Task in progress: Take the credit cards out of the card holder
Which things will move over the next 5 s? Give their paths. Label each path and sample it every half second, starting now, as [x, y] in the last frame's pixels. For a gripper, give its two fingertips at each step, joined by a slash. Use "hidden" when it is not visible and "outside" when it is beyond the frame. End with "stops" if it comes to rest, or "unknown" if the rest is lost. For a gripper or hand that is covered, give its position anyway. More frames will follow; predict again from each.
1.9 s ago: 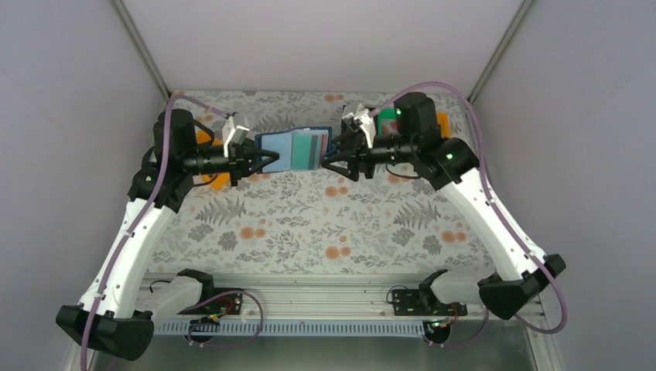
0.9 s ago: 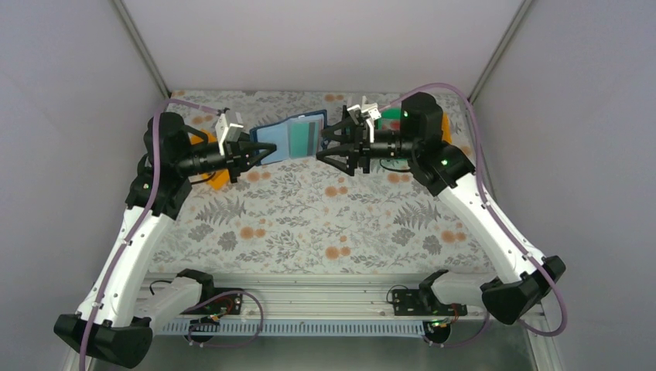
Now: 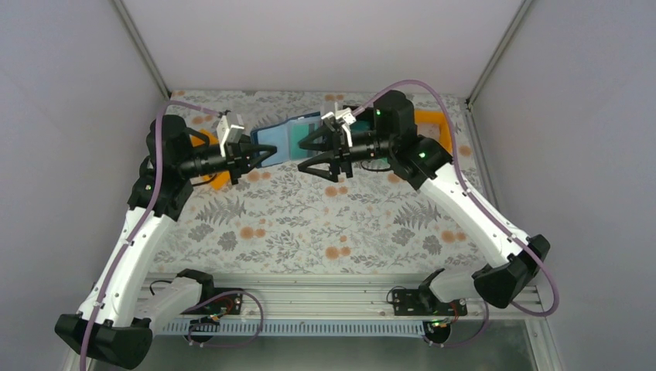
teal credit card: [302, 140] [301, 140] [299, 148] [301, 143] [294, 146] [278, 149] [275, 156] stops
robot's right gripper: [298, 167]/[299, 146] [313, 158]/[320, 132] [307, 157]/[314, 133] [304, 164]/[307, 143] [294, 170]/[296, 150] [267, 168]/[270, 146] [299, 160]/[301, 141] [287, 165]/[287, 155] [285, 167]/[284, 154] [280, 153]/[281, 136] [280, 165]/[279, 145]

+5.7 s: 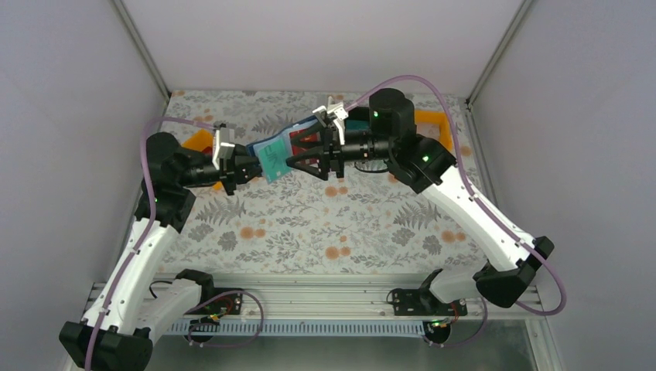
blue card holder: [286, 146] [282, 148] [280, 155] [279, 158] [282, 161] [283, 157] [285, 154] stops
teal credit card: [274, 160] [273, 163] [275, 167] [278, 170] [283, 171] [283, 165] stops
robot's left gripper: [274, 159]/[274, 160] [273, 161]/[273, 161] [274, 163]/[274, 163] [274, 161]/[275, 170] [276, 159]/[274, 190] [276, 161]/[273, 186] [275, 162]/[275, 163] stops
robot's right gripper: [287, 162]/[290, 142] [277, 170]/[278, 151] [276, 179]/[273, 168] [276, 167]/[276, 166] [281, 166]/[281, 166] [283, 164]/[284, 163] [284, 170]/[285, 159] [301, 166]/[301, 165] [298, 168]/[298, 161] [296, 159]/[298, 148] [296, 158]/[296, 158]

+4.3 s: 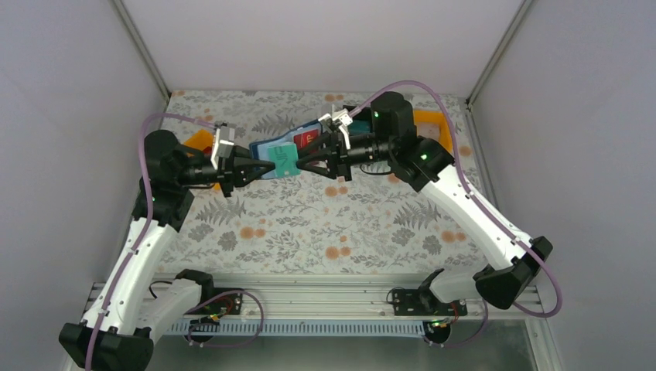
blue card holder: [287, 150] [288, 151] [290, 155] [291, 154] [290, 153] [290, 154] [290, 153] [269, 157] [269, 160] [276, 158] [252, 166]
teal credit card: [284, 160] [284, 161] [288, 163] [295, 161] [296, 159] [296, 164] [306, 225] stops
robot's left gripper: [274, 163]/[274, 164] [274, 164]/[274, 166] [274, 163]/[274, 166] [274, 162]/[274, 163] [274, 159]/[274, 160] [274, 159]/[274, 160] [274, 157]/[274, 158] [263, 158]/[264, 158] [265, 163]/[265, 163] [268, 165]/[268, 166] [248, 166]/[249, 166]
robot's right gripper: [297, 164]/[297, 156] [296, 156]/[296, 154] [300, 157]/[300, 156] [313, 152]/[313, 152] [316, 150]/[316, 150] [302, 156]/[302, 155] [296, 162]/[296, 160] [310, 151]/[316, 146] [306, 169]/[317, 160] [303, 166]/[314, 151] [304, 186]/[326, 178]

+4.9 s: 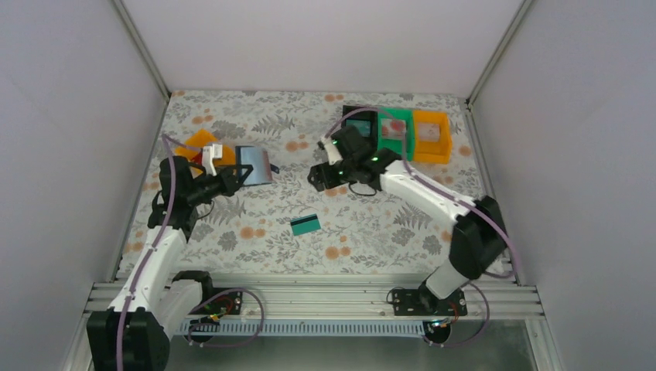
blue card holder: [254, 166] [240, 166] [238, 167] [238, 166] [237, 166] [235, 166] [235, 166] [235, 164] stops
teal credit card: [304, 224] [304, 224] hidden hidden [330, 201] [336, 199] [360, 194] [412, 192] [455, 196] [474, 202] hidden
robot's left gripper: [251, 167]/[251, 167] [235, 168]/[235, 168] [235, 169]/[235, 169] [234, 168]/[235, 168] [232, 167]/[233, 167] [232, 167]/[233, 167] stops
robot's right gripper: [308, 179]/[329, 172] [278, 230]/[301, 212] [286, 234]/[310, 216] [313, 217]/[338, 206] [314, 205]/[338, 191] [318, 203]/[342, 189] [344, 195]/[368, 187] [404, 185]/[430, 189] [449, 188]/[474, 200] [473, 193]/[499, 207] [469, 187]/[495, 205]

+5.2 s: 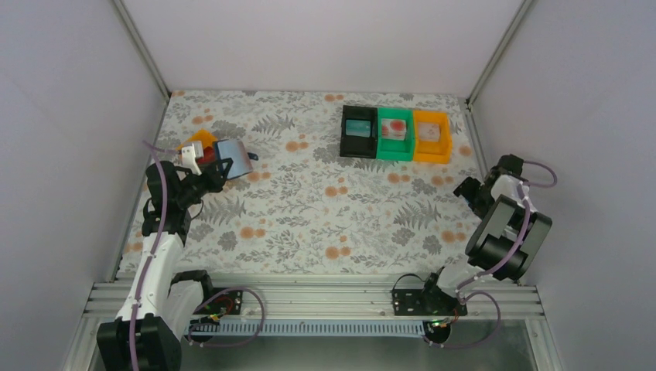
robot's right gripper: [458, 194]/[476, 211] [465, 205]/[474, 217] [475, 200]/[484, 212] [482, 191]/[493, 209] [495, 197]/[506, 225] [486, 197]/[494, 220] [485, 200]/[491, 216] [485, 201]/[490, 212] [486, 201]/[488, 208] [487, 204]/[488, 205] [487, 200]/[487, 200]

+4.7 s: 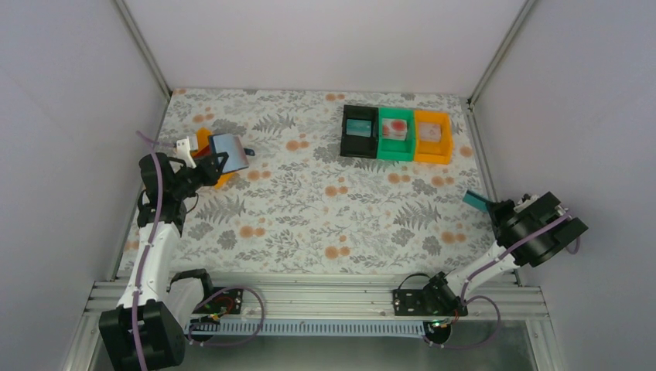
blue card holder: [229, 154] [228, 154] [252, 173] [291, 191] [287, 204] stops
teal credit card: [476, 201] [488, 187] [479, 156] [435, 134] [378, 132] [315, 163] [274, 181] [273, 175] [271, 168] [287, 158] [318, 145]
robot's left gripper: [225, 155]/[225, 155] [224, 155]/[225, 155] [251, 173]/[251, 172] [285, 194]/[285, 194] [250, 200]/[264, 195] [260, 159]/[269, 178] [275, 181]/[274, 190] [271, 186]/[271, 186] [270, 160]/[270, 160] [271, 163]/[271, 163] [242, 133]/[262, 148]
robot's right gripper: [488, 205]/[488, 205] [500, 183]/[501, 184] [497, 148]/[497, 148] [440, 127]/[441, 127] [388, 113]/[388, 113] [316, 127]/[316, 127] [269, 181]/[269, 181] [279, 183]/[284, 155] [276, 172]/[280, 147] [274, 165]/[274, 164] [300, 107]/[300, 107]

